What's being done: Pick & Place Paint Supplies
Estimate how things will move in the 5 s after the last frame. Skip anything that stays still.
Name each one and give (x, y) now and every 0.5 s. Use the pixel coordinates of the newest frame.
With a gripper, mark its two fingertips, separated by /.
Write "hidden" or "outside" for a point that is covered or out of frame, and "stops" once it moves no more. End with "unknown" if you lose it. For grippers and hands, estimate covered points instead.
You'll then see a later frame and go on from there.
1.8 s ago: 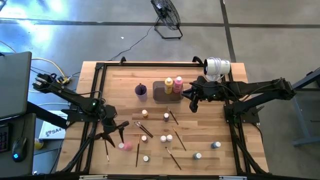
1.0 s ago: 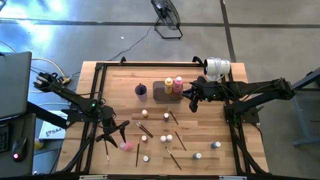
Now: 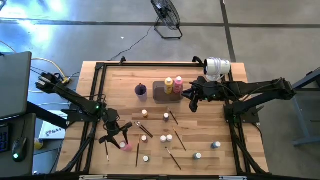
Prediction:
large pink paint bottle: (127, 147) (127, 147) (127, 147) (128, 146) (131, 139) (136, 122) (143, 102) (153, 91) (158, 85) stops
robot's left gripper: (128, 145)/(120, 149) (126, 146)/(121, 149) (127, 146)/(122, 148) (127, 145)/(122, 148) (132, 133)/(129, 137) (137, 110)/(136, 115) (144, 96)/(145, 101) (152, 83)/(153, 87) (159, 75)/(160, 78) stops
robot's right gripper: (182, 94)/(182, 93) (182, 94)/(182, 93) (182, 94)/(182, 93) (182, 94)/(182, 93) (182, 94)/(182, 93) (182, 97)/(182, 95) (186, 103)/(186, 101) (190, 105)/(190, 103) (194, 110)/(194, 108) stops

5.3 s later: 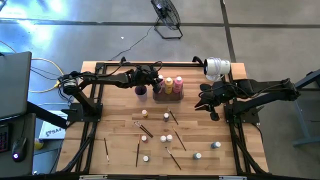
robot's left gripper: (160, 76)/(162, 79) (160, 76)/(162, 79) (160, 76)/(163, 82) (162, 71)/(165, 78) (159, 71)/(163, 78) (155, 73)/(156, 76) (132, 77)/(132, 77) (122, 93)/(122, 93) (122, 99)/(122, 99) stops
robot's right gripper: (195, 109)/(195, 108) (195, 109)/(195, 108) (195, 110)/(195, 108) (195, 110)/(195, 108) (195, 110)/(195, 108) (196, 110)/(195, 108) (195, 109)/(194, 107) (183, 103)/(183, 102) (184, 103)/(184, 102) (184, 101)/(184, 99) (184, 99)/(184, 98)

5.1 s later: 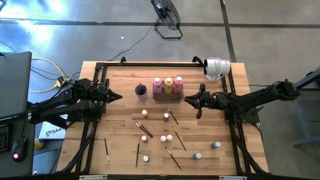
robot's right gripper: (184, 99)/(184, 98) (184, 99)/(184, 98) (184, 99)/(184, 98) (184, 99)/(184, 98) (184, 100)/(184, 98) (180, 106)/(180, 105) (175, 112)/(175, 111) (176, 114)/(176, 112) (175, 106)/(175, 105) (174, 112)/(174, 111) (174, 113)/(174, 111)

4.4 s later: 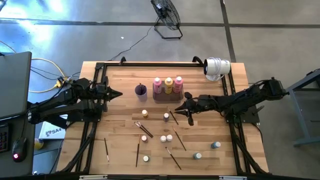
robot's right gripper: (174, 112)/(174, 110) (174, 113)/(174, 111) (172, 114)/(172, 113) (172, 111)/(172, 110) (172, 114)/(172, 109) (172, 116)/(172, 110) (169, 117)/(169, 110) (166, 119)/(165, 112) (164, 121)/(164, 114) stops

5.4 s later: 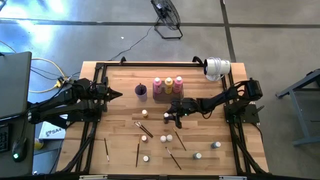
small dark paint bottle with white cap: (166, 118) (171, 107) (175, 97) (178, 93) (179, 93) (178, 94) stops
robot's right gripper: (164, 119)/(164, 115) (169, 105)/(170, 102) (173, 95)/(174, 91) (175, 92)/(177, 89) (177, 91)/(179, 88) (174, 93)/(175, 91) (174, 95)/(176, 92) (173, 97)/(175, 92) stops

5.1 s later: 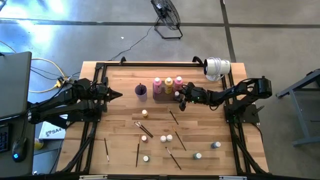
robot's left gripper: (123, 95)/(123, 95) (123, 95)/(123, 95) (123, 95)/(123, 95) (123, 95)/(123, 95) (123, 95)/(123, 95) (123, 95)/(123, 95) (123, 96)/(123, 96) (128, 98)/(128, 99) stops
robot's right gripper: (173, 98)/(175, 92) (173, 98)/(175, 92) (177, 98)/(180, 92) (179, 100)/(181, 93) (179, 105)/(180, 99) (180, 112)/(179, 105) stops

